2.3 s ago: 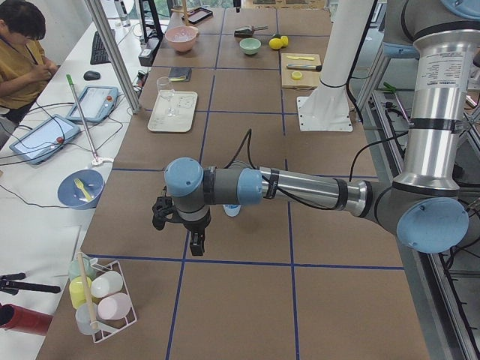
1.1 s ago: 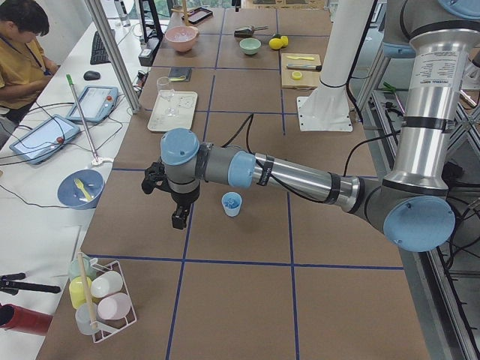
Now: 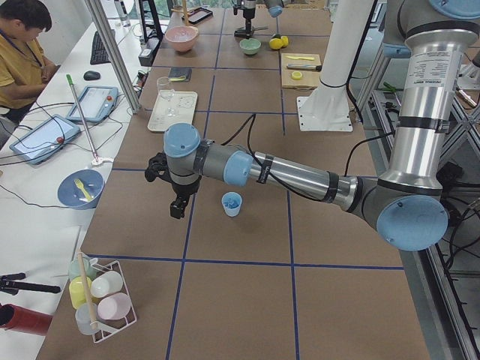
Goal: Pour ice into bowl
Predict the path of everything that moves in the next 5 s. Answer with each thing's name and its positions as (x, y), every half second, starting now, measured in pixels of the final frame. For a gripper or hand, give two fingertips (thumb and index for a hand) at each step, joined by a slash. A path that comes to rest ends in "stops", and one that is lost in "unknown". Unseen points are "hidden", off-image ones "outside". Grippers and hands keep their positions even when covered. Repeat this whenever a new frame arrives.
green bowl: (250, 47) (250, 47) (247, 46) (240, 43) (235, 58) (233, 85) (235, 105) (238, 121) (238, 125) stops
robot's left gripper: (181, 216)/(194, 193) (181, 215)/(194, 193) (180, 215)/(193, 192) (176, 210)/(189, 188) (175, 211)/(189, 189) (176, 199)/(192, 180) (182, 189)/(196, 171) (212, 196)/(220, 178) (235, 208)/(238, 188) (242, 209)/(244, 190) (241, 213)/(243, 194)
robot's right gripper: (248, 39)/(247, 34) (251, 45)/(250, 39) (251, 44)/(251, 42) (244, 39)/(244, 39) (233, 50)/(233, 50) (236, 80)/(236, 80) (238, 108)/(239, 107) (242, 116)/(243, 115) (242, 118)/(244, 115) (234, 110)/(240, 104) (228, 101)/(235, 96)

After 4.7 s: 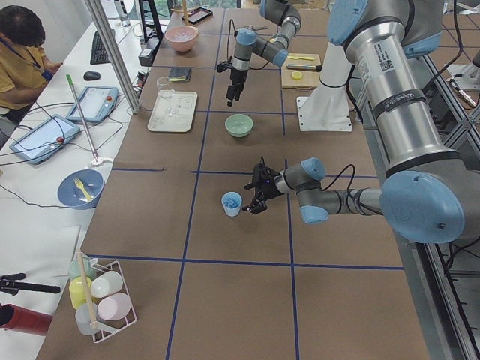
light blue cup: (232, 204) (232, 204) (232, 204) (232, 204) (230, 204) (227, 203) (225, 204) (222, 184) (226, 154) (230, 130) (232, 128)
robot's left gripper: (243, 209)/(245, 190) (239, 213)/(240, 194) (234, 214)/(236, 196) (232, 215)/(233, 198) (228, 214)/(229, 197) (224, 218)/(224, 201) (220, 217)/(221, 202) (216, 197)/(218, 185) (214, 154)/(220, 147) (222, 133)/(229, 131) (227, 120)/(233, 125)
robot's right gripper: (230, 106)/(237, 101) (229, 98)/(235, 94) (230, 94)/(237, 89) (232, 91)/(238, 87) (232, 90)/(238, 86) (232, 89)/(238, 86) (232, 89)/(239, 85) (233, 86)/(239, 83) (228, 68)/(234, 67) (223, 56)/(230, 55) (221, 53)/(228, 51)

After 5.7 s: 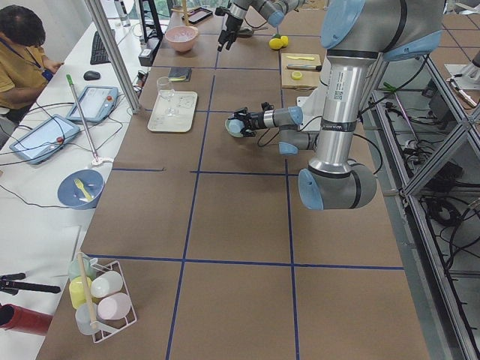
light blue cup: (235, 126) (235, 125) (235, 124) (235, 128) (234, 135) (233, 141) (231, 161) (229, 183) (228, 198) (229, 202) (230, 203)
robot's left gripper: (228, 119)/(233, 131) (228, 120)/(232, 132) (229, 118)/(233, 131) (228, 120)/(233, 131) (225, 134)/(234, 138) (225, 147)/(232, 144) (221, 169)/(224, 161) (221, 199)/(224, 187) (221, 210)/(223, 198) (223, 213)/(225, 201) (225, 214)/(226, 201)

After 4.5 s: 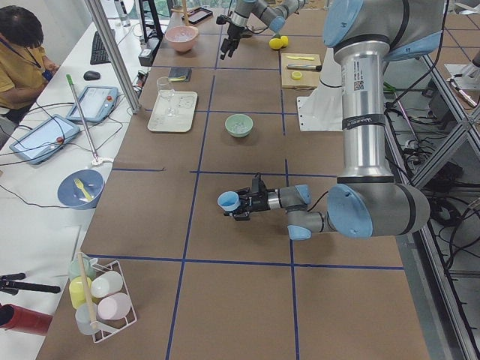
robot's left gripper: (223, 213)/(225, 201) (225, 214)/(226, 201) (226, 215)/(228, 198) (228, 216)/(231, 198) (239, 218)/(245, 201) (254, 225)/(267, 212) (233, 233)/(248, 221) (183, 219)/(200, 206) (167, 201)/(181, 184) stops
robot's right gripper: (222, 60)/(229, 57) (222, 60)/(229, 57) (222, 59)/(229, 57) (222, 59)/(229, 57) (223, 59)/(230, 57) (225, 61)/(232, 59) (230, 69)/(238, 67) (241, 95)/(249, 91) (245, 117)/(252, 110) (244, 122)/(250, 115) (243, 123)/(247, 117)

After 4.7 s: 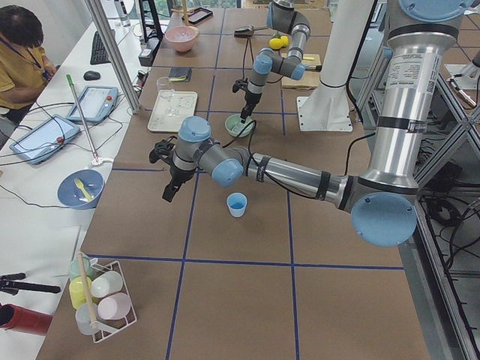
green bowl: (239, 125) (239, 114) (240, 103) (241, 89) (242, 72) (244, 55) (245, 50) (245, 52) stops
robot's left gripper: (168, 200)/(182, 183) (172, 201)/(185, 183) (177, 208)/(189, 190) (180, 211)/(193, 193) (181, 211)/(193, 193) (181, 211)/(194, 193) (181, 212)/(194, 193) (182, 212)/(194, 194) (181, 213)/(194, 194) (181, 213)/(194, 195) (176, 228)/(190, 208)
robot's right gripper: (243, 123)/(249, 115) (244, 122)/(246, 119) (241, 112)/(241, 112) (245, 80)/(245, 80) (244, 55)/(244, 55) (244, 45)/(244, 45) (245, 46)/(245, 46) (245, 48)/(245, 48) (245, 49)/(246, 48) (243, 39)/(244, 36) (238, 21)/(238, 17)

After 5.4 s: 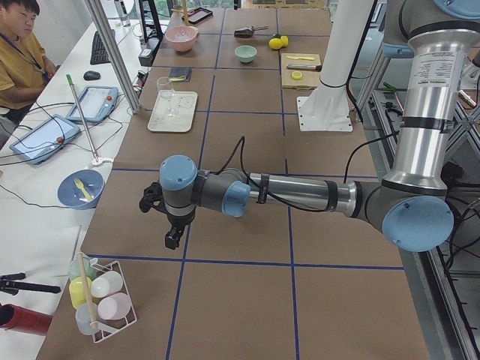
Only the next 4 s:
person's hand: (52, 66)/(56, 73) (51, 66)/(56, 73) (51, 66)/(55, 73) (51, 66)/(55, 73) (51, 66)/(55, 73) (51, 67)/(55, 75) (51, 71)/(54, 77) (56, 71)/(60, 79) (59, 72)/(64, 81)
robot's left gripper: (176, 244)/(189, 220) (196, 245)/(205, 219) (193, 250)/(204, 225) (193, 250)/(206, 226) (197, 253)/(209, 228) (198, 255)/(210, 231) (208, 270)/(216, 244) (216, 271)/(221, 244) (218, 271)/(223, 244)
robot's right gripper: (236, 10)/(236, 5) (236, 9)/(236, 4) (236, 10)/(236, 5) (235, 11)/(235, 6) (236, 9)/(234, 5) (238, 15)/(237, 9) (240, 18)/(238, 11) stops

